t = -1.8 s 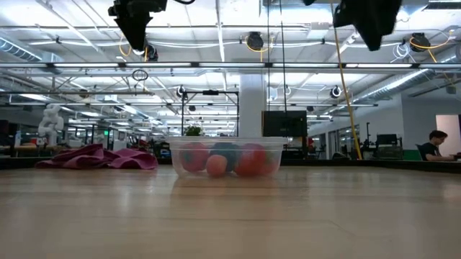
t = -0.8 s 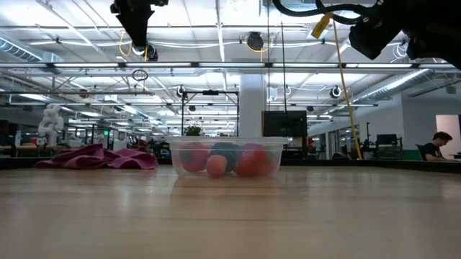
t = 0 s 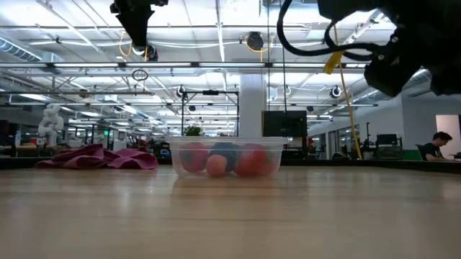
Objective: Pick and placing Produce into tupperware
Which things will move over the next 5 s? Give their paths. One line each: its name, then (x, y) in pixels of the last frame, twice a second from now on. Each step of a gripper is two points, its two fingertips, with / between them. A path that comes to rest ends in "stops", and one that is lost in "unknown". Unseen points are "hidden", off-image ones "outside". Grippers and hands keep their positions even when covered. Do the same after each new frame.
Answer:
red toy strawberry: hidden hidden hidden hidden hidden hidden hidden hidden hidden (433, 138) (305, 73)
robot's right gripper: outside outside outside outside outside outside outside outside outside (447, 146)/(445, 153) (302, 73)/(305, 87)

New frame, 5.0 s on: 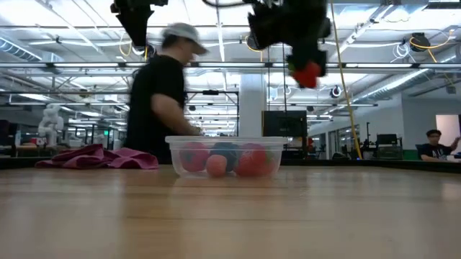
red toy strawberry: (305, 73) (236, 56) (234, 100) (235, 110) (236, 121) (237, 125) (243, 144) (246, 151) stops
robot's left gripper: (139, 47)/(143, 47) (139, 46)/(142, 48) (139, 46)/(142, 48) (139, 46)/(143, 48) (139, 46)/(143, 48) (139, 46)/(143, 48) (139, 46)/(143, 48) (140, 45)/(143, 48) (138, 25)/(142, 25) outside (67, 11)/outside
robot's right gripper: (302, 73)/(305, 87) (228, 50)/(230, 63) (223, 93)/(226, 103) (231, 118)/(234, 126) (232, 120)/(233, 129) (227, 118)/(227, 127) (230, 124)/(231, 133) (219, 102)/(221, 115) (242, 12)/(242, 27) outside outside

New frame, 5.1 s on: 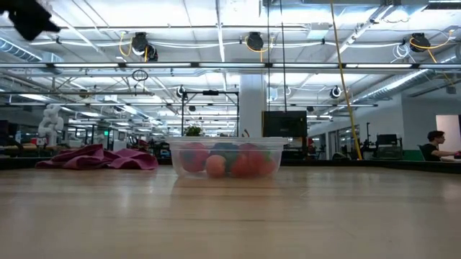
robot's left gripper: (63, 25)/(53, 12) (73, 35)/(62, 16) (101, 60)/(90, 43) (99, 60)/(92, 47) (113, 76)/(106, 66) (114, 78)/(105, 68) (116, 75)/(108, 65) (119, 77)/(113, 67) stops
robot's right gripper: outside outside outside/(395, 1) (391, 3)/(370, 21) (373, 27)/(358, 42) (369, 47)/(355, 59) (364, 58)/(352, 68) (349, 75)/(342, 83) (351, 55)/(342, 65) (351, 51)/(343, 62) (351, 51)/(343, 64)

